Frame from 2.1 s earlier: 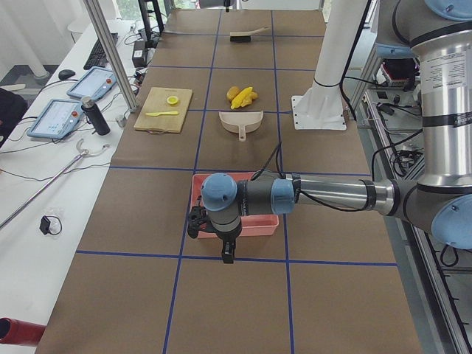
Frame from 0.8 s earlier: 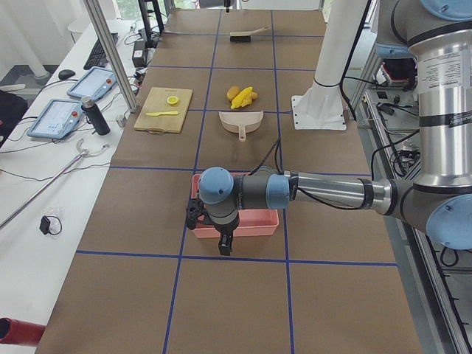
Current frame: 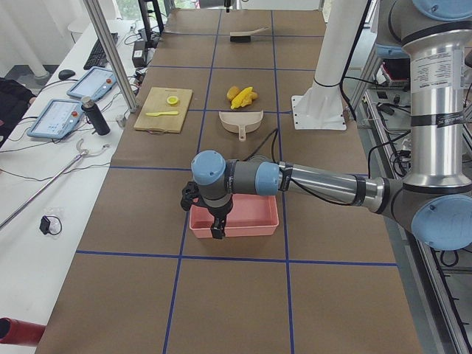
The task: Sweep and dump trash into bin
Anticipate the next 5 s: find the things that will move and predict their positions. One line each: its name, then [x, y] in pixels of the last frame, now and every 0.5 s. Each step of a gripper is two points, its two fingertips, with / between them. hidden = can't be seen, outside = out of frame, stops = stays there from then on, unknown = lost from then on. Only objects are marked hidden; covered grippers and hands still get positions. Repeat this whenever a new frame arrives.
robot's left gripper: [221, 233]/[228, 209] [203, 191]/[216, 172] [197, 145]/[213, 133] [199, 124]/[218, 115] [206, 109]/[226, 104] [212, 106]/[231, 106] [220, 105]/[239, 107] [229, 110]/[248, 112] [232, 119]/[250, 120] [230, 129]/[248, 129] [234, 130]/[251, 129]
robot's right gripper: [231, 14]/[229, 9] [231, 15]/[230, 10] [232, 15]/[230, 9] [231, 16]/[229, 9] [234, 22]/[231, 16] [244, 26]/[242, 21] [251, 29]/[251, 24] [259, 30]/[259, 25] [261, 30]/[261, 25] [263, 32]/[262, 27] [265, 34]/[265, 28]

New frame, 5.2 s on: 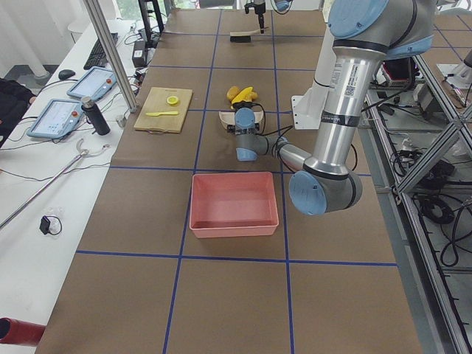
beige brush with black bristles: [246, 35] [247, 37] [247, 40] [247, 47] [248, 55] [249, 64] [251, 73] [253, 81] [256, 89] [259, 95] [261, 100]
yellow corn cob: [242, 97] [242, 97] [242, 97] [242, 97] [242, 97] [242, 97] [242, 97] [241, 99] [239, 102] [237, 107] [233, 113]
yellow ginger root: [249, 99] [249, 99] [249, 99] [249, 99] [249, 99] [249, 99] [249, 99] [251, 100] [255, 103] [260, 105] [265, 107]
robot's right gripper: [265, 35]/[265, 30] [267, 35]/[267, 33] [268, 38]/[267, 37] [267, 45]/[266, 43] [269, 54]/[268, 52] [268, 64]/[268, 63] [271, 73]/[271, 72] [277, 81]/[276, 79] [279, 89]/[279, 87] [283, 97]/[282, 95] [283, 102]/[283, 100]

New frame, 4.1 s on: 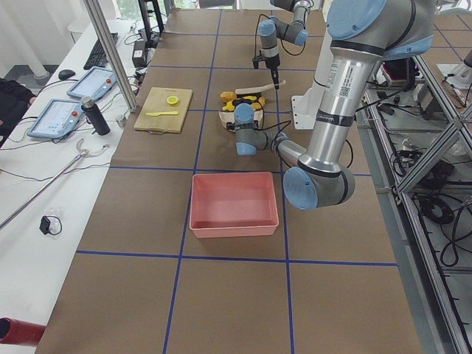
beige brush with black bristles: [257, 91] [259, 96] [262, 101] [256, 99] [248, 95] [241, 91] [234, 86] [234, 89] [237, 95] [240, 101] [242, 104]
yellow corn cob: [239, 103] [236, 109] [232, 115] [232, 117] stops
orange-brown potato: [229, 97] [229, 97] [229, 97] [229, 97] [229, 97] [229, 97] [229, 97] [228, 100] [228, 104] [228, 109] [229, 112]
yellow ginger root: [257, 104] [261, 106] [266, 108] [267, 110] stops
robot's right gripper: [280, 92]/[280, 89] [283, 100]/[283, 97] [283, 103]/[283, 101] [282, 107]/[281, 104] [272, 99]/[272, 97] [257, 82]/[257, 79] [253, 81]/[253, 79] [257, 89]/[256, 87] [264, 96]/[263, 94] [266, 104]/[266, 102] [267, 106]/[267, 103]

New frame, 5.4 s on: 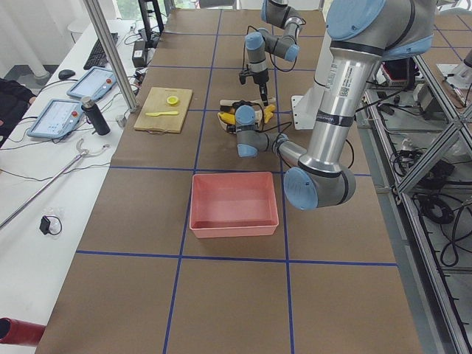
beige brush with black bristles: [243, 105] [239, 95] [234, 85] [235, 83] [241, 90] [246, 97] [248, 101] [246, 98] [243, 95] [237, 88] [230, 77]
beige dustpan: [240, 123] [240, 123] [240, 123] [241, 123] [241, 123] [241, 122] [240, 122] [242, 123] [243, 124] [245, 126] [248, 129]
orange-brown potato: [229, 114] [229, 112] [229, 110] [229, 109] [229, 108] [229, 107] [231, 109] [232, 107] [234, 104] [235, 101] [237, 97]
robot's left gripper: [234, 130]/[250, 129] [234, 130]/[250, 129] [236, 130]/[249, 130] [239, 130]/[246, 130] [239, 131]/[244, 131] [240, 132]/[243, 132] [241, 131]/[242, 131] [242, 131]/[242, 130] [242, 133]/[243, 133] [244, 137]/[244, 137] [244, 139]/[244, 139]
robot's right gripper: [269, 108]/[269, 105] [270, 109]/[270, 107] [260, 94]/[260, 92] [256, 78]/[255, 75] [263, 91]/[262, 89] [270, 97]/[270, 95] [273, 101]/[273, 99] [273, 107]/[273, 104] [272, 101]/[272, 99] [262, 89]/[262, 87] [254, 80]/[254, 77]

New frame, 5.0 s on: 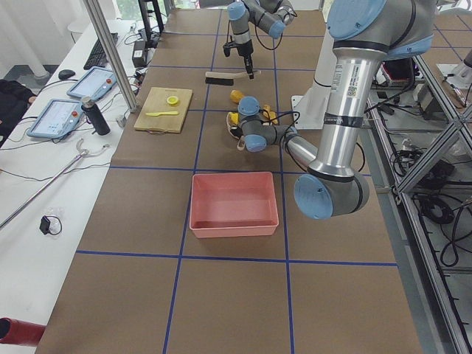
beige brush with black bristles: [229, 77] [234, 77] [239, 79] [245, 83] [249, 85] [250, 90] [252, 95] [252, 98] [251, 100] stops
beige dustpan: [248, 129] [248, 131] [249, 133] [247, 131] [244, 127] [240, 125] [236, 123] stops
yellow corn cob: [238, 120] [239, 122] [239, 123] [237, 122] [233, 119] [230, 118] [226, 117] stops
robot's left gripper: [244, 139]/[244, 139] [244, 141]/[244, 141] [244, 144]/[245, 144] [244, 143]/[244, 143] [237, 138]/[238, 138] [229, 134]/[229, 134] stops
robot's right gripper: [255, 80]/[255, 78] [257, 78]/[257, 75] [265, 82]/[265, 79] [267, 82]/[267, 79] [274, 85]/[273, 82] [277, 88]/[276, 85] [277, 94]/[276, 92] [275, 102]/[275, 99] [274, 107]/[274, 104] [274, 111]/[274, 108] [275, 113]/[275, 110]

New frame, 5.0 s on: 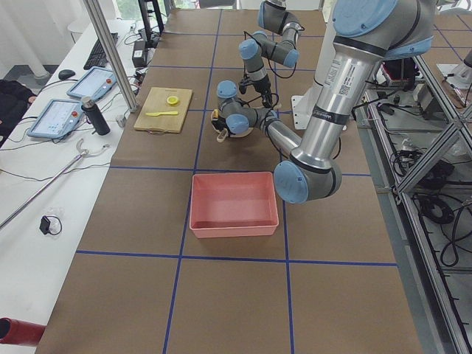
beige brush with black bristles: [251, 104] [254, 99] [257, 94] [258, 89] [259, 86] [261, 83] [263, 81] [265, 78] [272, 79] [279, 80] [280, 82]
beige dustpan: [234, 124] [234, 125] [235, 126] [236, 127] [238, 128] [239, 129] [240, 129] [241, 129] [241, 130] [242, 130] [245, 131]
robot's left gripper: [226, 135]/[227, 135] [226, 136]/[226, 137] [228, 137]/[228, 137] [229, 136]/[230, 136] [231, 137]/[231, 137] [232, 136]/[232, 136] [233, 135]/[233, 135] [234, 136]/[234, 136] stops
robot's right gripper: [275, 114]/[275, 111] [275, 109]/[275, 106] [280, 97]/[280, 94] [282, 89]/[283, 86] [284, 87]/[285, 83] [291, 89]/[291, 85] [287, 84]/[287, 81] [289, 72]/[289, 69] [299, 62]/[297, 60] [301, 67]/[298, 66] [300, 73]/[296, 72]

